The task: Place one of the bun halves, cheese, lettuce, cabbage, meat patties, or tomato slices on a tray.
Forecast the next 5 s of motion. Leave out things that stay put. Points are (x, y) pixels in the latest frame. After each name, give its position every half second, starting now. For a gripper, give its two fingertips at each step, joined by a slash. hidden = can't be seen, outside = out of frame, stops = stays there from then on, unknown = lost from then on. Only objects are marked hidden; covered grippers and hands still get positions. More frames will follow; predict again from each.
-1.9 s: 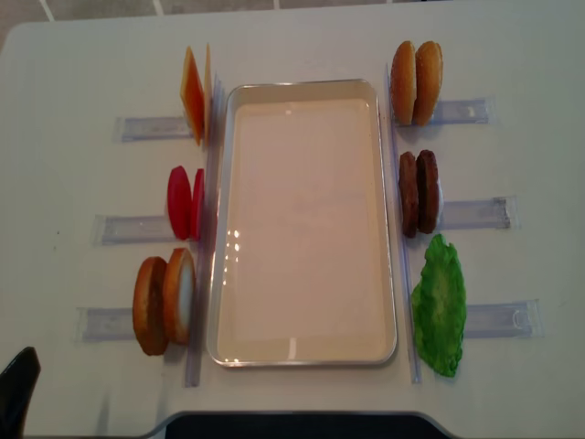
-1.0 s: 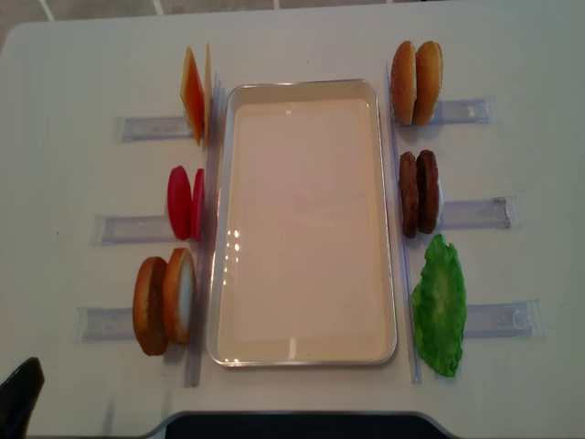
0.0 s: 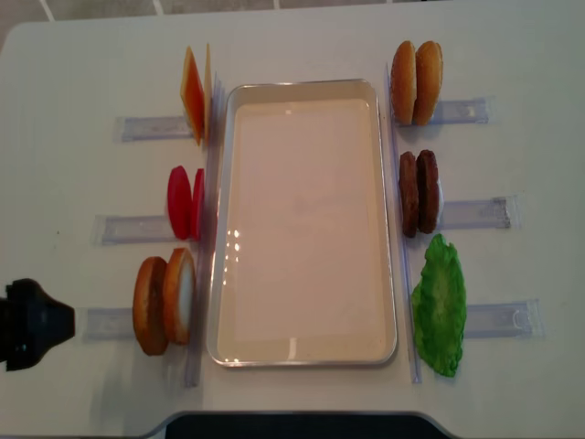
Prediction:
black robot gripper: (72, 322)/(14, 329) (64, 283)/(4, 295) (59, 248)/(0, 262) (59, 228)/(0, 243) (65, 225)/(3, 241) (86, 224)/(23, 242) (137, 240)/(76, 254) (193, 275)/(130, 282) (212, 293)/(150, 295) stops

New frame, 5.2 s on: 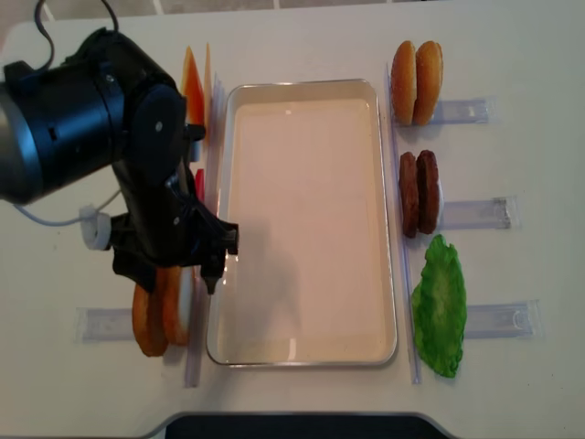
bun half with white cut face: (179, 295) (179, 295) (179, 295) (183, 287) (188, 278) (199, 270) (240, 265) (281, 259) (308, 253) (314, 249) (308, 258)
black robot gripper: (211, 292)/(151, 291) (207, 295)/(156, 294) (202, 298)/(161, 296) (196, 289)/(163, 288) (190, 280)/(166, 279) (193, 271)/(177, 272) (233, 266)/(220, 270) (272, 261)/(264, 267) (298, 256)/(292, 265) (304, 252)/(297, 261) (306, 252)/(288, 259)

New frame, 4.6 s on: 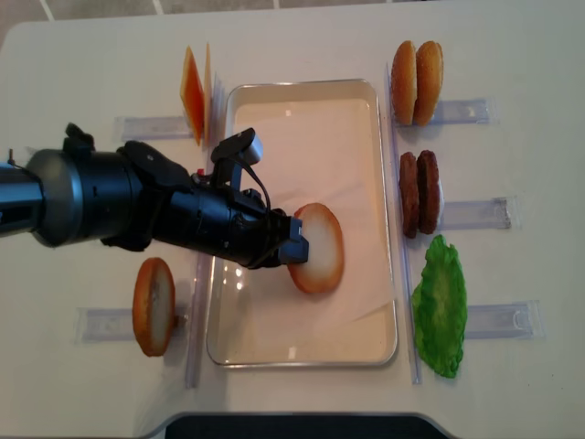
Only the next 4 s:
bun half with white cut face: (315, 248) (306, 261) (300, 269) stops
black robot gripper: (305, 252)/(298, 261) (306, 252)/(286, 259) (278, 233)/(239, 232) (207, 219)/(150, 209) (137, 246)/(74, 242) (78, 300)/(11, 301) (72, 349)/(13, 349) (57, 350)/(4, 339) (30, 345)/(1, 343)

